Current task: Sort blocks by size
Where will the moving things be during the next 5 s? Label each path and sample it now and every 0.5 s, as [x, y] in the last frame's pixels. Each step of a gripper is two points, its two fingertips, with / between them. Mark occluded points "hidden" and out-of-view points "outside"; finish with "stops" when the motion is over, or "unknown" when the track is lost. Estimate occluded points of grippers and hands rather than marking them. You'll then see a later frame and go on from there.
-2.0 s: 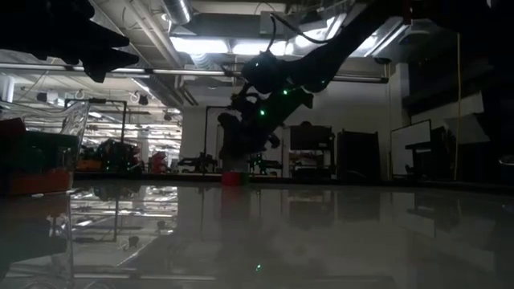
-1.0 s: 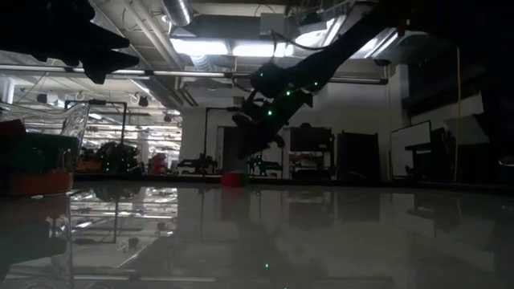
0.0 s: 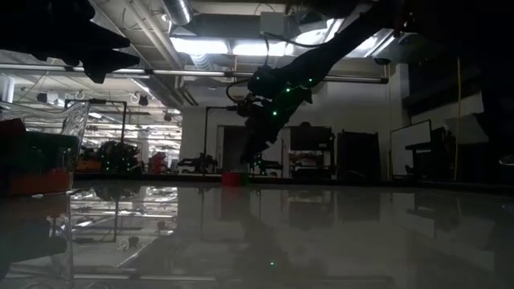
green block: [241, 178] [241, 178] [241, 178] [241, 178] [241, 178] [241, 178] [241, 178] [244, 179] [250, 179] [256, 180] [258, 180]
robot's left gripper: [138, 61]/[129, 46] [149, 31]/[142, 15] [189, 80]/[195, 66] [215, 128]/[226, 121] [232, 160]/[245, 152] [231, 168]/[244, 159] [237, 168]/[250, 158] [236, 172]/[250, 162] [247, 176]/[259, 165] [253, 170]/[263, 158] [253, 172]/[263, 159]
robot's right gripper: [241, 161]/[241, 161] [245, 166]/[246, 166] [246, 166]/[246, 166] [247, 167]/[251, 166] [248, 168]/[252, 167] [250, 169]/[254, 169] [251, 170]/[255, 170] [253, 172]/[257, 171] [257, 174]/[260, 173] [262, 176]/[264, 176] [263, 177]/[267, 177]

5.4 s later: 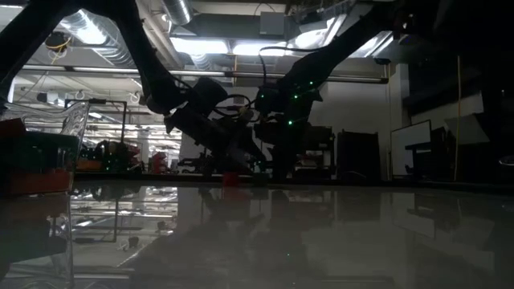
green block: [260, 180] [260, 180] [260, 180] [260, 180] [263, 177] [266, 174] [280, 154] [314, 104] [361, 35] hidden hidden
robot's left gripper: [253, 172]/[264, 158] [253, 172]/[264, 158] [253, 171]/[264, 158] [253, 171]/[264, 158] [254, 171]/[265, 157] [254, 171]/[264, 157] [247, 162]/[256, 149] [230, 146]/[236, 135] [224, 150]/[229, 140] stops
robot's right gripper: [274, 182]/[279, 182] [274, 181]/[279, 182] [268, 180]/[277, 181] [261, 176]/[269, 180] [258, 175]/[265, 178] [258, 185]/[263, 186] [279, 166]/[282, 168] [299, 105]/[303, 114] [363, 38]/[363, 50] outside outside

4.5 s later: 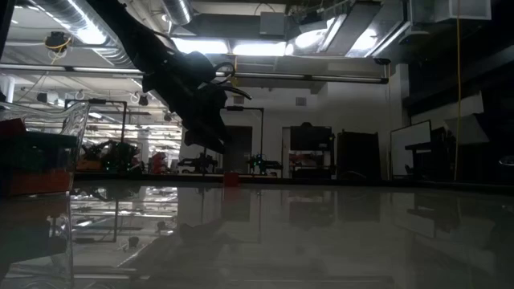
red block: [231, 179] [231, 179] [231, 179] [234, 179] [236, 180] [254, 181] [273, 181] [275, 181] [275, 181] [279, 168] [283, 155]
robot's left gripper: [224, 151]/[229, 141] [224, 151]/[227, 143] [220, 157]/[221, 157] [211, 170]/[221, 173] [220, 176]/[231, 177] [234, 178]/[246, 177] [249, 181]/[261, 177] [224, 157]/[232, 154] [201, 104]/[205, 97] [147, 64]/[142, 46] [134, 70]/[123, 54]
robot's right gripper: outside outside outside [437, 73]/[423, 75] [339, 100]/[340, 95] [301, 137]/[306, 133] [276, 156]/[283, 151] [274, 161]/[276, 156] [270, 167]/[272, 165] [272, 187]/[274, 183] [272, 179]/[273, 178]

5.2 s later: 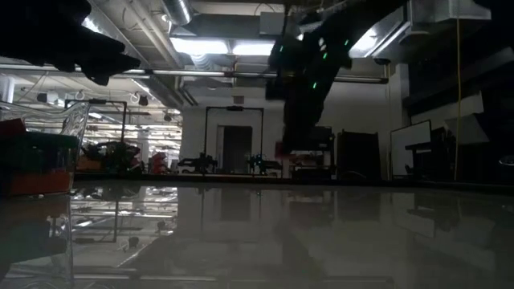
red block: [285, 150] [360, 73] [420, 11] hidden hidden hidden hidden hidden hidden hidden hidden
robot's left gripper: [138, 63]/[124, 50] [131, 48]/[117, 36] [134, 73]/[127, 64] [136, 74]/[127, 68] stops
robot's right gripper: [280, 156]/[280, 157] [341, 70]/[337, 80] outside/[430, 17] outside outside outside outside outside/[430, 7] [443, 5]/[421, 22] [416, 70]/[403, 76] [417, 70]/[404, 76]

